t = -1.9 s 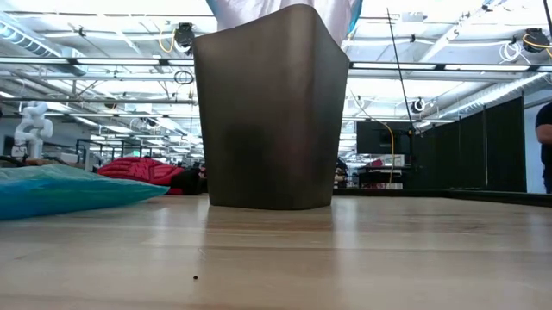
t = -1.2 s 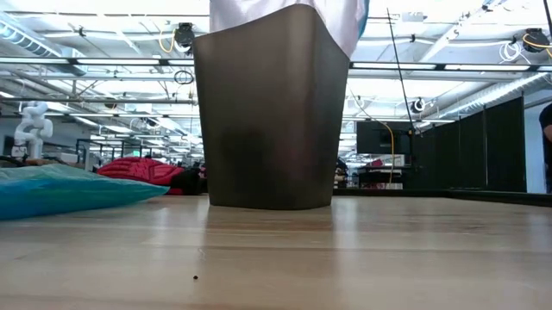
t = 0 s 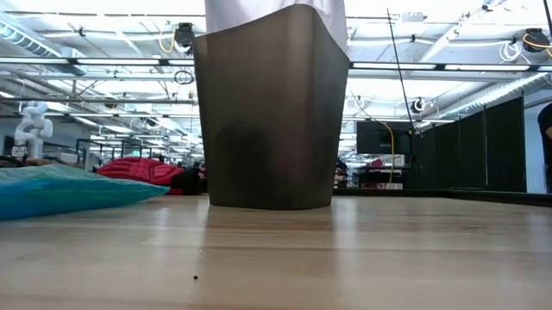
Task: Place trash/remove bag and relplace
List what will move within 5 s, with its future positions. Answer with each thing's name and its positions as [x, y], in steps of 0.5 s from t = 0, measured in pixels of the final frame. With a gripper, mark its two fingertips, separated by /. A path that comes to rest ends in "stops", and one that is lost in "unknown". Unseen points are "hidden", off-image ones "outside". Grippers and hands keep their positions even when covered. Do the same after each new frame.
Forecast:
dark translucent trash bin: [271, 112] [271, 112] [275, 110] [284, 101] [293, 93] [289, 100] [287, 102] [287, 102] [285, 103] stops
white trash bag with blue drawstring: [276, 53] [275, 53] [277, 52] [283, 50] [289, 47] [285, 54] [283, 57] [283, 58] [282, 61] [280, 66] [282, 68]
robot's right gripper: outside outside/[289, 2] [335, 48]/[335, 48] [364, 16]/[364, 16] [356, 13]/[350, 17] outside outside outside/[241, 1] [233, 17]/[233, 17] [241, 34]/[241, 34] [247, 47]/[247, 47]

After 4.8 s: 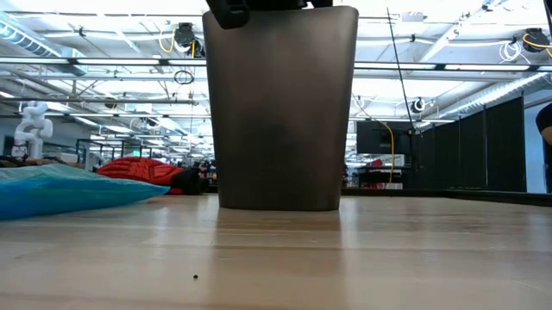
dark translucent trash bin: [279, 105] [288, 104] [294, 103] [295, 102] [296, 100] [296, 100] [296, 101] [304, 108] stops
white trash bag with blue drawstring: [279, 69] [285, 66] [289, 65] [290, 63] [292, 62] [293, 61] stops
robot's left gripper: outside outside outside outside outside [208, 16]/[208, 15] [233, 47]/[243, 42] [240, 35]/[242, 35] outside outside outside
robot's right gripper: [248, 45]/[248, 45] [250, 52]/[250, 52] [258, 36]/[258, 36] [276, 27]/[276, 27] [293, 18]/[293, 18] outside outside outside [329, 21]/[329, 21] [326, 44]/[326, 44] outside

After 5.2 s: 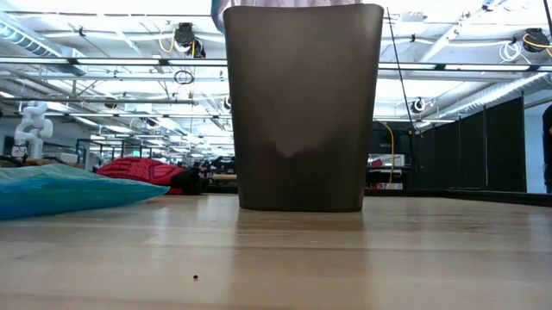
robot's right gripper: outside [322, 22]/[320, 29] [283, 28]/[275, 41] outside outside outside outside outside outside outside outside

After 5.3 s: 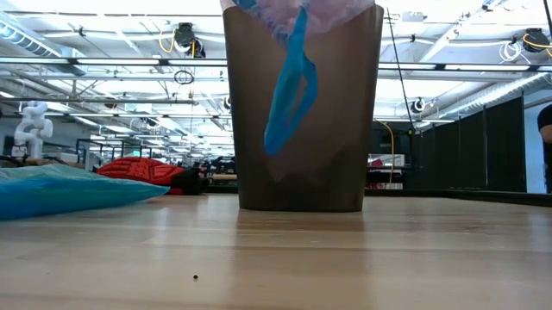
robot's right gripper: outside outside/[253, 1] [257, 4]/[257, 4] outside outside [261, 4]/[261, 4] [261, 14]/[261, 14] [268, 7]/[268, 8] outside outside outside

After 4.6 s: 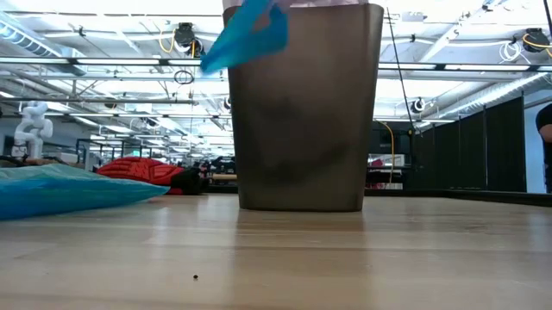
robot's right gripper: outside outside outside outside [237, 7]/[237, 7] [248, 36]/[248, 36] [261, 57]/[261, 57] [264, 52]/[264, 52] [266, 54]/[266, 54] stops

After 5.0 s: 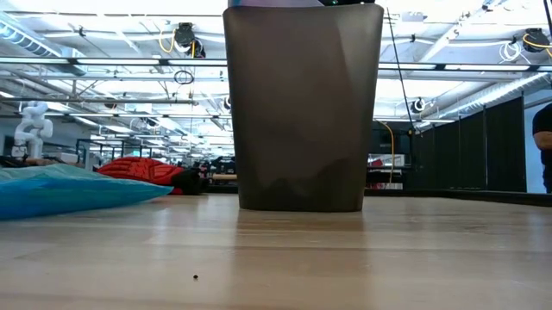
dark translucent trash bin: [303, 105] [303, 105] [302, 106] [301, 107] [300, 108] [300, 108] [300, 108] [300, 108] [300, 108] [297, 108] [291, 107]
white trash bag with blue drawstring: [292, 73] [292, 73] [291, 74] [289, 75] [286, 76] [287, 73] [287, 71] [286, 71] [281, 71] [271, 69] [265, 71]
robot's right gripper: [267, 56]/[267, 56] [267, 56]/[267, 56] [268, 56]/[268, 56] [269, 65]/[269, 65] [263, 72]/[263, 72] [281, 10]/[280, 17] outside/[307, 7] [313, 15]/[309, 30] outside/[253, 0] [204, 1]/[205, 26] [202, 16]/[202, 17]

